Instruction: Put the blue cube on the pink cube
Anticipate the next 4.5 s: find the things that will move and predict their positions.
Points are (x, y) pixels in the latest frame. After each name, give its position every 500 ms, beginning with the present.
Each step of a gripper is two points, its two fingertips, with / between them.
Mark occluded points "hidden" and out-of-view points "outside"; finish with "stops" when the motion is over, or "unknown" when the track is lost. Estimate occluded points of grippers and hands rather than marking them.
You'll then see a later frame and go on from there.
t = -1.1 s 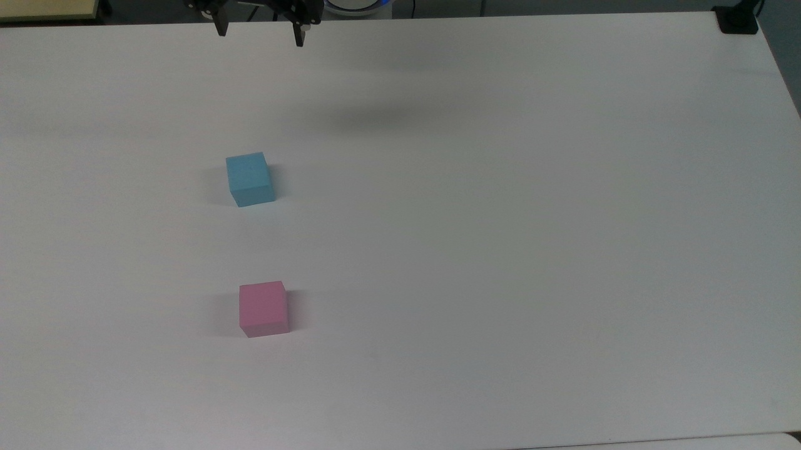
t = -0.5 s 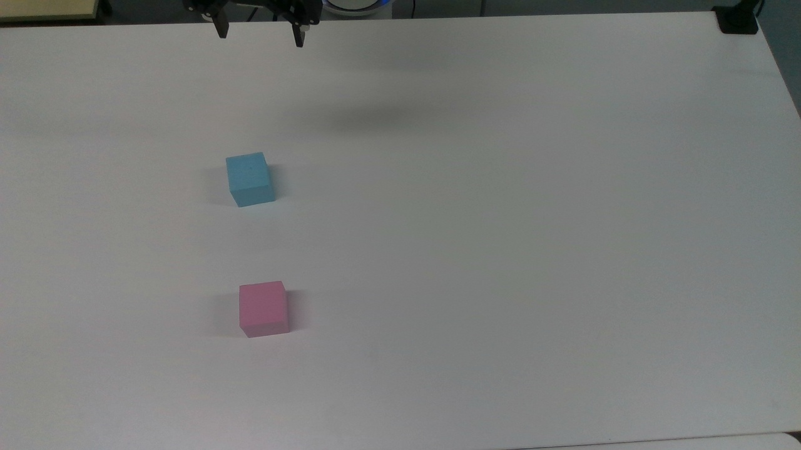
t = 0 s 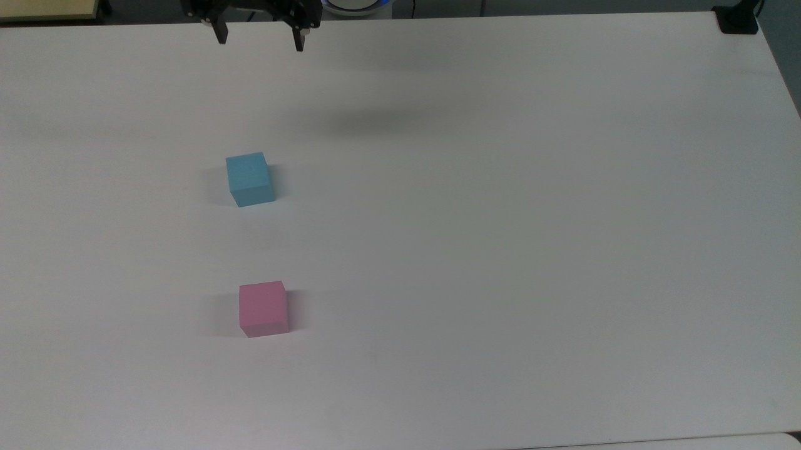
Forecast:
blue cube: (250, 179) (250, 179) (250, 179) (250, 179) (245, 189) (244, 241) (252, 283) (260, 301) stops
gripper: (228, 43)/(297, 50) (208, 136)/(269, 139) (211, 160)/(265, 154) (223, 174)/(276, 166) (235, 187)/(270, 184) (219, 229)/(259, 230) (236, 284)/(273, 288) (230, 282)/(292, 290) (227, 203)/(294, 214) (248, 45)/(316, 53)

